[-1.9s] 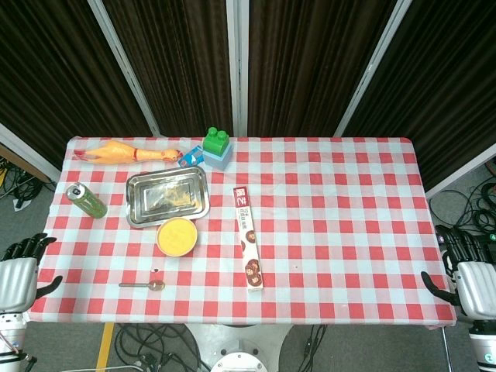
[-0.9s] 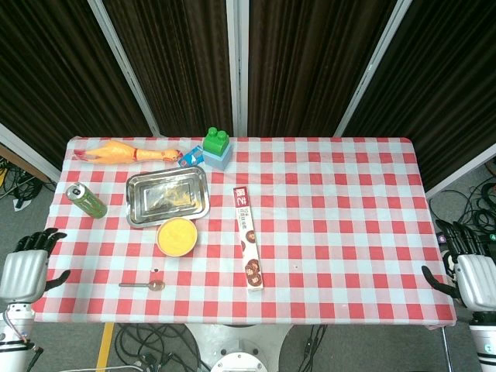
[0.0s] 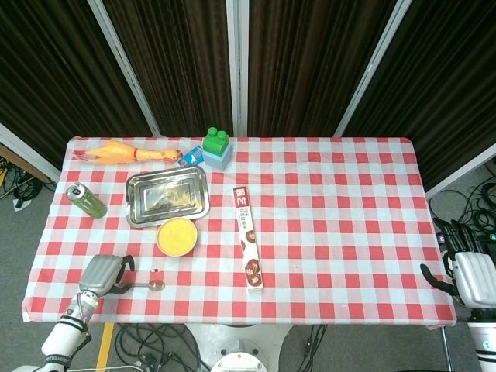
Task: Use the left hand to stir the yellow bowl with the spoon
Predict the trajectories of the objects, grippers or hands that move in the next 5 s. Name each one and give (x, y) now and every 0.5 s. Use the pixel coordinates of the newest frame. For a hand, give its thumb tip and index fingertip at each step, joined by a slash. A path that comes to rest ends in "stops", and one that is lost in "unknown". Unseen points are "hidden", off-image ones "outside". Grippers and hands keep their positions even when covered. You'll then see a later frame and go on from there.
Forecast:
metal spoon: (144, 285) (144, 285) (144, 285) (140, 280) (154, 249) (163, 235) stops
left hand: (131, 285)/(133, 270) (134, 289)/(136, 278) (134, 289)/(137, 281) (130, 281)/(132, 274) (143, 249)/(145, 242) (151, 234)/(154, 227) stops
right hand: (422, 265)/(435, 219) (421, 266)/(434, 220) (422, 266)/(435, 221) (424, 266)/(437, 220) (427, 264)/(442, 218) (429, 264)/(445, 217) (433, 263)/(449, 217) (437, 263)/(454, 216) (437, 263)/(456, 217) stops

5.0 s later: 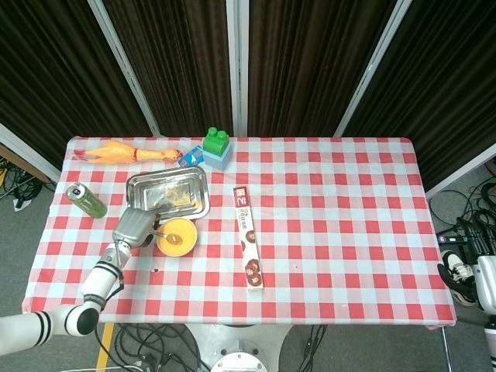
metal spoon: (164, 236) (163, 235) (162, 231) (163, 225) (167, 228) (168, 231) (165, 229) (164, 228) (170, 233) (164, 228) (163, 228)
left hand: (153, 235)/(157, 228) (151, 232)/(155, 225) (152, 227)/(156, 220) (159, 221)/(165, 210) (165, 227)/(173, 216) (165, 229)/(173, 218) (155, 225)/(162, 211) (159, 226)/(168, 215) (161, 230)/(168, 217) (152, 226)/(156, 213) (156, 225)/(163, 214)

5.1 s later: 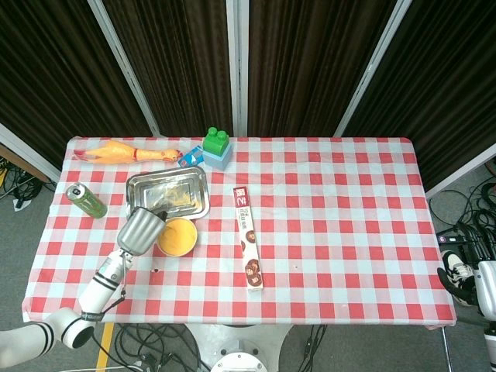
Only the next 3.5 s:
metal spoon: (163, 228) (165, 234) (165, 232) (163, 230) (159, 229) (158, 227) (155, 214) (156, 201)
left hand: (158, 225)/(165, 215) (165, 230)/(172, 220) (165, 227)/(172, 217) (163, 225)/(170, 214) (157, 222)/(163, 211) (157, 220)/(162, 209) (153, 211)/(158, 198) (148, 200)/(151, 189)

